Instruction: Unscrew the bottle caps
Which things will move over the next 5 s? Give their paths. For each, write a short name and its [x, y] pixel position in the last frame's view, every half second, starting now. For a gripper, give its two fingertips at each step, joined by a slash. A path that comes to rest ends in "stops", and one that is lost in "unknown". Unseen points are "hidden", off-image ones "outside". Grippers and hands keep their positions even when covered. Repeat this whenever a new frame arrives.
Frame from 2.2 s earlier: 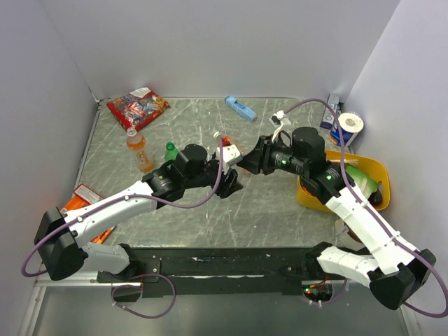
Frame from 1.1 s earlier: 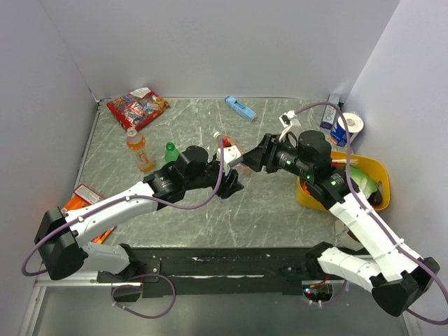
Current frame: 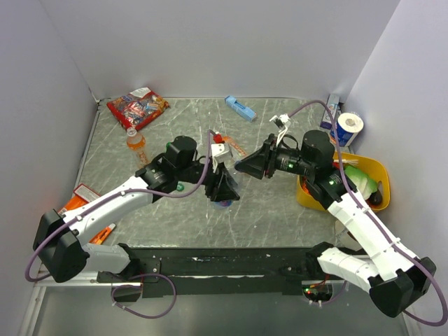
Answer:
clear water bottle with blue label: [228, 187] [225, 195] [226, 190] [228, 175] [227, 171] [227, 172] [225, 173] [225, 175] [224, 183] [224, 189] [225, 189]
blue bottle cap: [238, 165] [237, 173] [239, 169] [239, 154] [237, 150] hidden hidden hidden hidden [236, 166] [238, 166]
robot's left gripper: [238, 187]/[240, 198] [237, 199]/[232, 208] [238, 194]/[234, 204] [235, 174]/[240, 184] [231, 169]/[239, 179] [232, 171]/[240, 182] [230, 172]/[238, 182] [230, 173]/[238, 183] [234, 184]/[236, 194] [236, 194]/[233, 203] [238, 193]/[234, 202]
robot's right gripper: [236, 166]/[239, 162] [236, 175]/[236, 169] [239, 186]/[240, 166] [245, 153]/[256, 148] [231, 154]/[244, 152] [230, 152]/[242, 150] [227, 152]/[237, 150] [228, 151]/[235, 150] [226, 159]/[229, 155] [229, 167]/[229, 160] [239, 167]/[245, 152]

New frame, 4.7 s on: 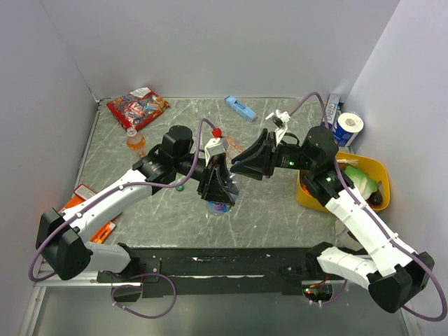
clear water bottle with blue label: [225, 190] [226, 186] [227, 175] [225, 169] [225, 170] [226, 171] [228, 176] [231, 183] [211, 164] [183, 141] [184, 141]
blue bottle cap: [236, 166] [238, 163] [237, 153] [235, 148] hidden hidden hidden hidden hidden hidden hidden
robot's left gripper: [238, 193]/[234, 203] [238, 192]/[235, 201] [234, 172]/[240, 181] [230, 168]/[238, 177] [231, 169]/[238, 178] [232, 171]/[240, 180] [232, 172]/[239, 181] [239, 183]/[243, 194] [219, 162]/[224, 172] [188, 137]/[198, 145] [187, 137]/[198, 144]
robot's right gripper: [231, 166]/[232, 160] [240, 166]/[248, 151] [245, 149]/[257, 145] [233, 151]/[246, 148] [229, 149]/[242, 148] [227, 148]/[239, 146] [230, 146]/[236, 146] [238, 144]/[244, 143] [264, 142]/[271, 140] [219, 178]/[226, 175] [207, 182]/[214, 180]

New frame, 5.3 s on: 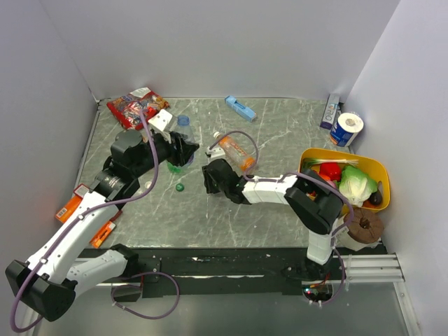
clear water bottle with blue label: [184, 140] [184, 140] [184, 140] [197, 149] [214, 172] [221, 179] [221, 178] [231, 167] [221, 163] [207, 153] [205, 155]
robot's left gripper: [188, 137]/[198, 144] [188, 137]/[198, 144] [188, 137]/[198, 144] [198, 145]/[207, 153] [223, 173]/[228, 184] [226, 179]/[231, 189] [226, 177]/[231, 188] [212, 160]/[227, 180] [132, 125]/[158, 125] stops
robot's right gripper: [206, 183]/[213, 181] [203, 184]/[209, 181] [198, 184]/[211, 180] [221, 165]/[236, 161] [238, 148]/[250, 145] [227, 162]/[237, 158] [227, 162]/[231, 161] [239, 152]/[245, 150] [221, 153]/[228, 150] [202, 143]/[209, 141] [199, 147]/[206, 144]

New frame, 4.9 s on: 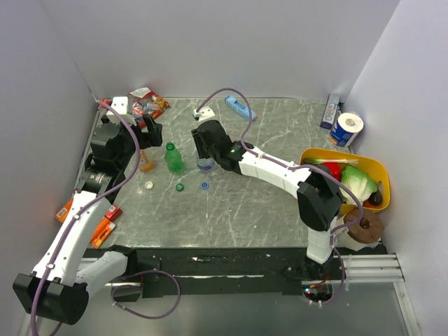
orange bottle with white cap: hidden hidden [236, 153] [236, 153] [236, 153] [236, 153] [239, 151] [244, 147] [250, 144] [239, 150] [222, 157]
robot's left gripper: [134, 125]/[160, 125] [135, 125]/[161, 125] [136, 125]/[162, 125] [136, 125]/[162, 125] [136, 125]/[162, 125] [138, 125]/[164, 126] [140, 126]/[165, 127] [125, 125]/[146, 121] [144, 122]/[166, 121] [180, 137]/[193, 132] [204, 156]/[216, 149]
robot's right gripper: [199, 147]/[206, 144] [198, 147]/[204, 145] [196, 149]/[208, 145] [193, 151]/[211, 143] [196, 148]/[217, 139] [225, 136]/[247, 131] [236, 157]/[254, 151] [234, 162]/[249, 155] [247, 156]/[256, 155] [239, 152]/[246, 150] [219, 172]/[225, 171]

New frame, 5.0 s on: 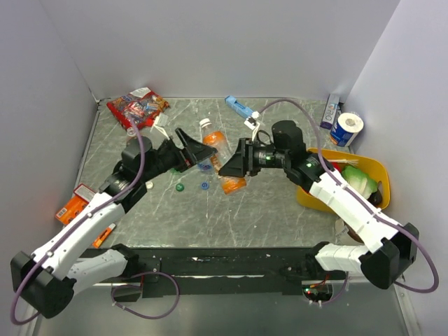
orange bottle with white cap: [222, 157] [219, 158] [219, 165] [223, 179] [227, 192] [229, 196] [226, 199] [223, 202] [220, 202] stops
robot's left gripper: [204, 156]/[216, 149] [214, 160]/[225, 152] [217, 161]/[226, 158] [223, 191]/[233, 198] [231, 195]/[241, 203] [232, 191]/[242, 198] [231, 194]/[240, 201] [228, 199]/[236, 206] [223, 199]/[232, 207] [219, 199]/[229, 206] [221, 196]/[231, 203]
robot's right gripper: [219, 172]/[225, 171] [212, 175]/[219, 174] [216, 170]/[230, 168] [241, 130]/[254, 132] [234, 157]/[248, 161] [237, 161]/[243, 163] [234, 165]/[239, 165] [229, 166]/[232, 166] [230, 157]/[239, 157] [232, 161]/[243, 162] [230, 167]/[242, 169]

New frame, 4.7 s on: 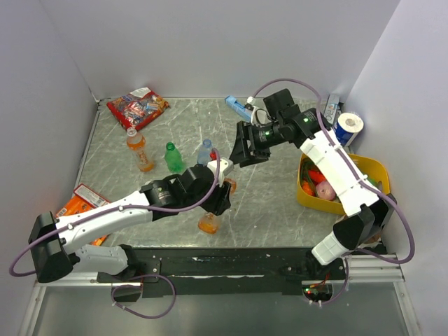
robot's left gripper: [219, 198]/[229, 205] [221, 197]/[231, 204] [220, 198]/[230, 205] [221, 200]/[232, 207] [226, 200]/[236, 206] [230, 199]/[237, 206] [228, 204]/[235, 211] [221, 202]/[231, 207] stops
robot's right gripper: [228, 164]/[240, 165] [230, 167]/[240, 168] [228, 168]/[235, 169] [227, 169]/[232, 170] [229, 166]/[234, 167] [230, 163]/[233, 163] [233, 153]/[242, 153] [229, 157]/[241, 160] [223, 166]/[234, 168] [222, 167]/[232, 168] [223, 167]/[230, 168]

